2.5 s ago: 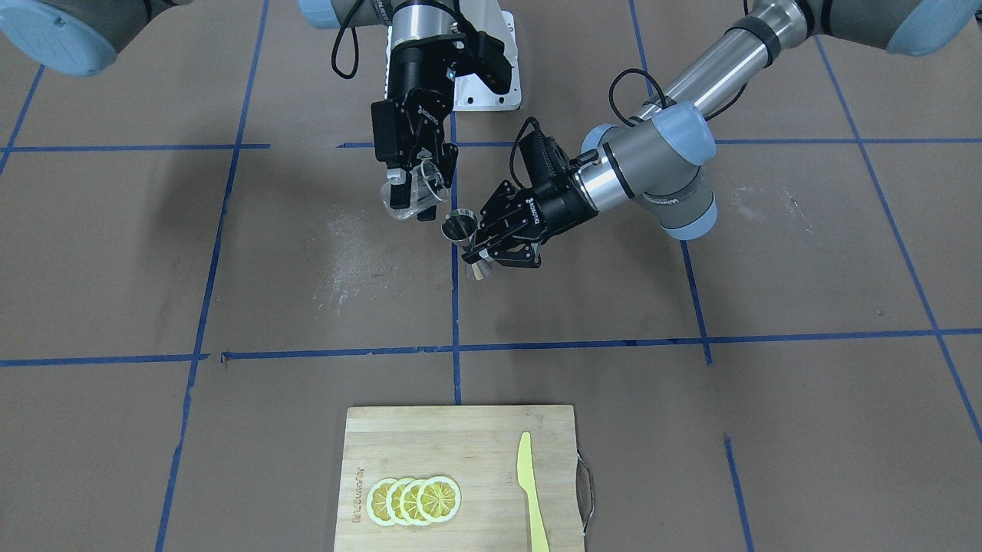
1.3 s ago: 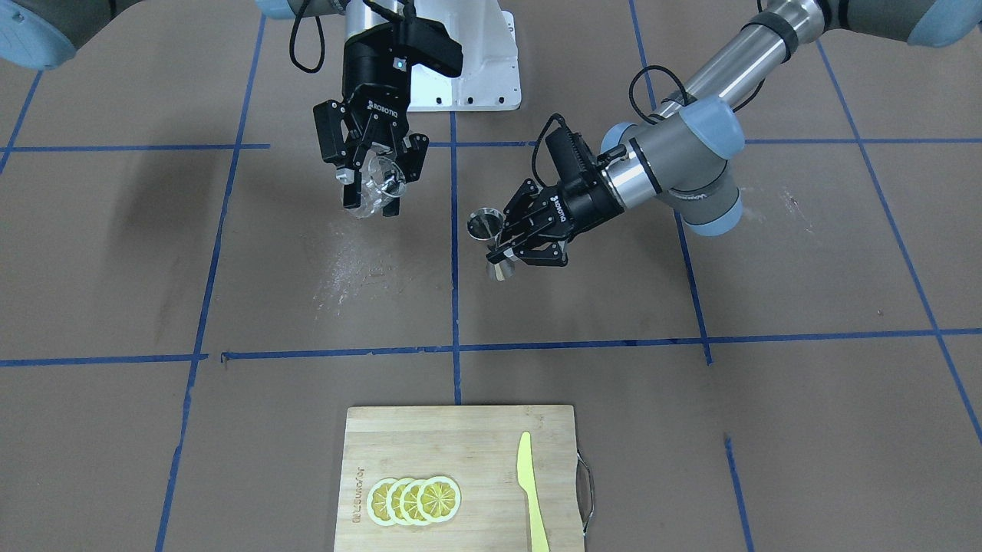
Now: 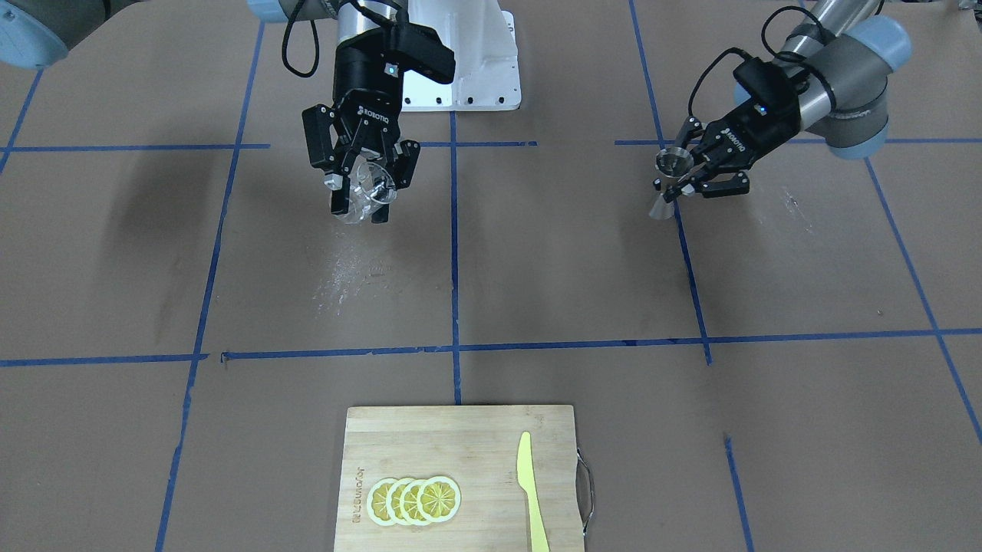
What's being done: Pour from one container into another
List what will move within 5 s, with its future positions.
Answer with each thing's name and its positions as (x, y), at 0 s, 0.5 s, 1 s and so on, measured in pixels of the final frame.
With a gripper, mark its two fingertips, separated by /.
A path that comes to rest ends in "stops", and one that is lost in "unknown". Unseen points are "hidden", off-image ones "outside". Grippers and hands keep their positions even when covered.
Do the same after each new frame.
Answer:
steel jigger: (667, 181) (699, 167) (730, 152) (754, 143) (749, 153) (744, 163) (741, 174) (738, 186) (736, 195) (732, 197) (727, 199)
robot's left gripper: (662, 200)/(655, 190) (755, 177)/(744, 168) (773, 166)/(762, 156) (746, 159)/(737, 149) (760, 166)/(750, 160) (751, 176)/(739, 172) (743, 187)/(731, 184) (740, 202)/(728, 197) (735, 211)/(723, 207) (731, 214)/(719, 209) (722, 213)/(711, 208)

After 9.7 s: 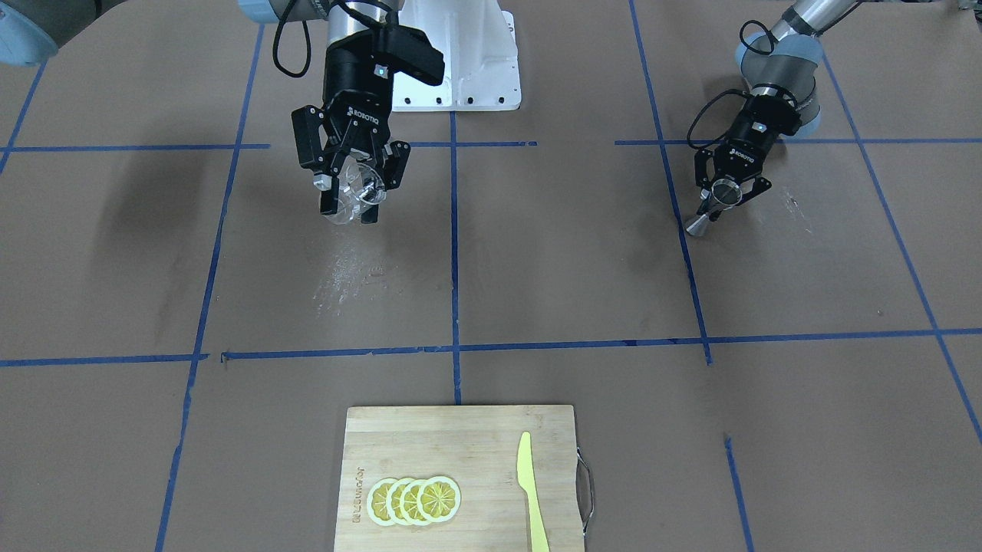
robot's left gripper: (711, 221)/(700, 215) (710, 221)/(700, 215) (711, 221)/(700, 215) (712, 221)/(699, 215) (714, 223)/(697, 214) (725, 223)/(691, 206) (733, 218)/(686, 192) (748, 215)/(697, 189) (761, 213)/(710, 184) (837, 235)/(780, 205) (980, 293)/(906, 262)

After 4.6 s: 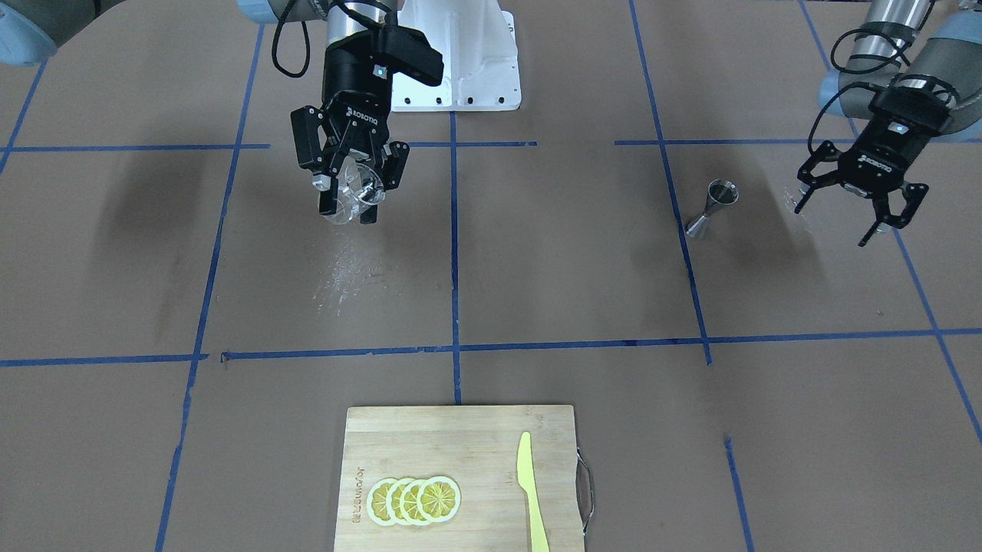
clear glass measuring cup: (354, 190) (354, 190) (354, 190) (354, 190) (354, 190) (336, 199) (306, 210) (273, 221) (240, 232) (216, 245) (197, 254)
robot's left gripper: (855, 244)/(796, 214) outside/(933, 269) outside outside outside outside stops
robot's right gripper: (363, 232)/(327, 225) (363, 232)/(327, 225) (363, 232)/(328, 225) (363, 232)/(328, 225) (362, 232)/(327, 226) (349, 237)/(313, 232) (318, 244)/(281, 241) (281, 254)/(243, 251) (258, 258)/(221, 257) (236, 279)/(203, 279) (207, 275)/(175, 275)

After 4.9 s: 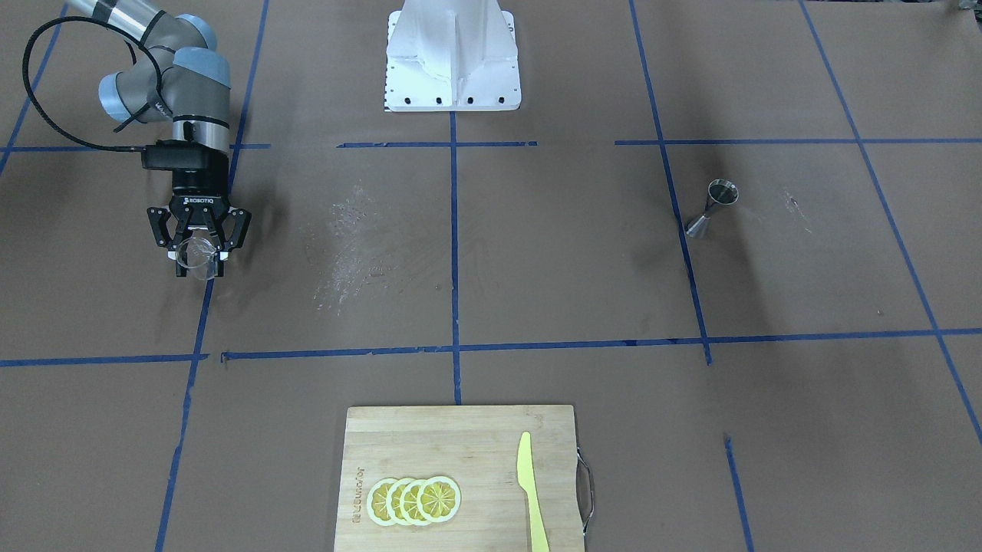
robot's right gripper: (216, 278)/(184, 277) (201, 266)/(169, 265) (209, 262)/(178, 262) (208, 264)/(178, 264) (208, 264)/(178, 264) (218, 260)/(168, 259) (224, 257)/(168, 257) (235, 258)/(182, 258) (227, 259)/(177, 259) (224, 257)/(169, 257) (216, 245)/(157, 245)

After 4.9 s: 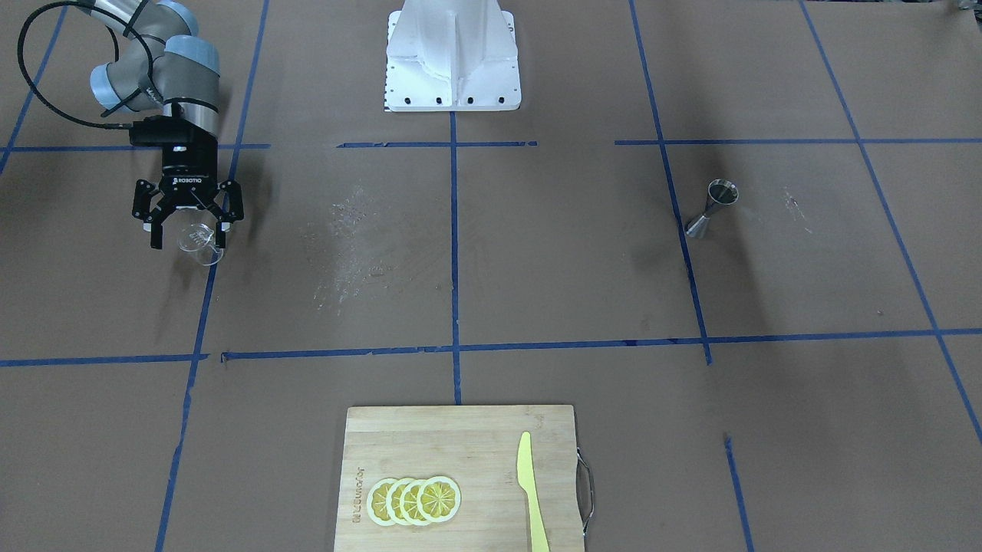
robot's right gripper: (218, 250)/(159, 249) (223, 236)/(162, 238) (168, 277)/(99, 281) (5, 290)/outside outside outside outside stops

